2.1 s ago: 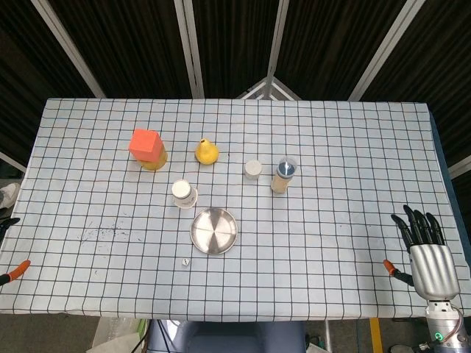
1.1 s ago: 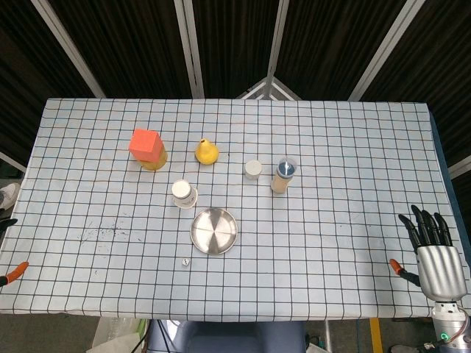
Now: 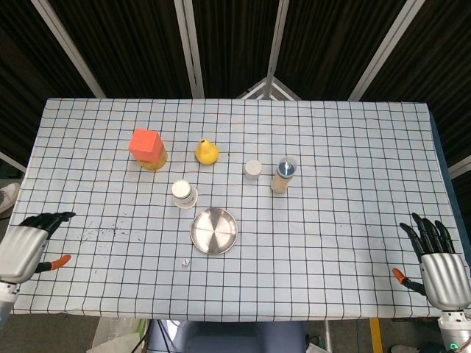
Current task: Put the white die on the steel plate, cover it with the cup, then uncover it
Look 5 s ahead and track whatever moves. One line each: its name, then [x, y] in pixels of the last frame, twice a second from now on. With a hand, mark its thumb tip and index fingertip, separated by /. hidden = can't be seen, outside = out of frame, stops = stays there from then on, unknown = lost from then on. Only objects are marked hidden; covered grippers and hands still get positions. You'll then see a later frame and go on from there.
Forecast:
left robot hand: [70, 257]/[74, 214] [122, 268]/[137, 235] [152, 274]/[164, 248] [173, 268]/[183, 246] [180, 270]/[188, 250] [181, 271]/[188, 255] [184, 271]/[190, 257] stops
right robot hand: [394, 269]/[401, 224] [394, 269]/[400, 224] [392, 269]/[397, 224] [391, 268]/[397, 222] [389, 266]/[395, 221] [388, 265]/[394, 219] [387, 264]/[394, 218] [386, 264]/[393, 218] [385, 263]/[392, 218] stops

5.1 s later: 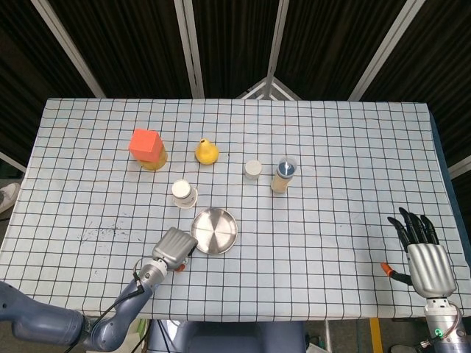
white die: [185, 262] [185, 262] [185, 261] [196, 249] [208, 234] [219, 232] stops
left robot hand: [184, 267]/[188, 257] [185, 266]/[188, 258] [185, 265]/[188, 257] [195, 253]/[198, 245] [208, 239]/[210, 230] [219, 238]/[221, 229] [217, 240]/[224, 221] [205, 235]/[215, 207] [177, 213]/[186, 179] [161, 200]/[168, 167] [170, 205]/[176, 174]
right robot hand: [382, 263]/[389, 218] [381, 263]/[387, 218] [380, 263]/[387, 218] [381, 263]/[388, 217] [383, 263]/[390, 217] [386, 260]/[394, 215] [386, 260]/[394, 215] [385, 261]/[392, 215] [384, 263]/[392, 217] [387, 262]/[395, 217] [394, 260]/[403, 215]

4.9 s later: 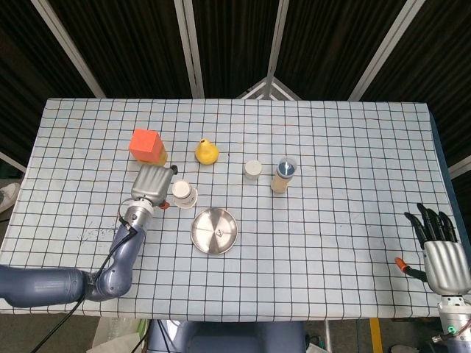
white paper cup: [185, 194] [185, 194] [185, 194] [185, 194] [185, 194] [185, 194] [185, 194] [185, 195] [186, 195] [196, 196] [226, 207]
left robot hand: [169, 205]/[176, 174] [173, 205]/[180, 174] [178, 202]/[185, 171] [179, 194]/[184, 163] [173, 201]/[178, 170] [174, 204]/[180, 173] [180, 205]/[187, 177] [183, 204]/[190, 181] [185, 203]/[190, 182] [194, 204]/[199, 183] [222, 214]/[226, 193]
right robot hand: [396, 259]/[405, 213] [389, 264]/[396, 218] [387, 264]/[394, 218] stops

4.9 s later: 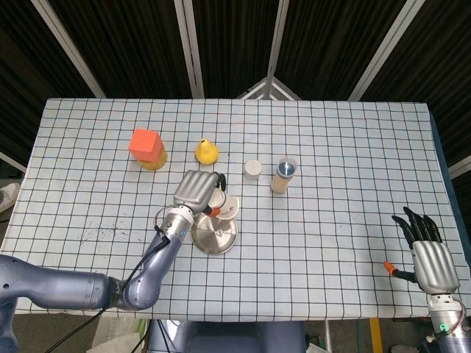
white paper cup: [224, 204] [235, 222] [224, 224] [216, 229] [219, 226] [221, 225] [222, 227] [220, 225] [223, 230] [214, 222] [217, 223]
left robot hand: [219, 211]/[223, 190] [231, 228]/[237, 207] [223, 231]/[230, 210] [217, 235]/[224, 215] [220, 234]/[228, 214] [222, 233]/[230, 214] [222, 236]/[233, 217] [221, 235]/[230, 216] [226, 240]/[233, 222] [219, 230]/[224, 213] [220, 232]/[228, 215]

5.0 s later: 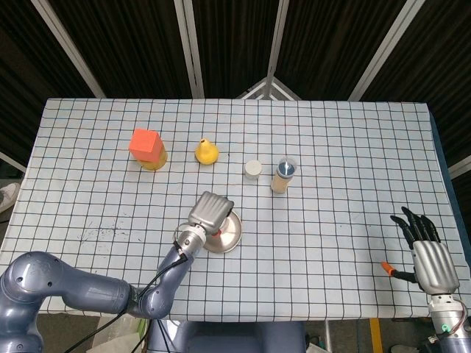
white paper cup: [217, 223] [219, 234] [223, 236] [224, 232] [225, 228] [224, 219] [146, 203] [128, 206] [137, 213] stops
left robot hand: [220, 232]/[228, 215] [224, 243]/[230, 227] [228, 245]/[233, 230] [227, 241]/[231, 227] [226, 236]/[230, 222] [221, 228]/[224, 213] [146, 210]/[148, 196] [130, 213]/[131, 199] [148, 215]/[150, 201] [148, 214]/[157, 176] [142, 210]/[153, 166]

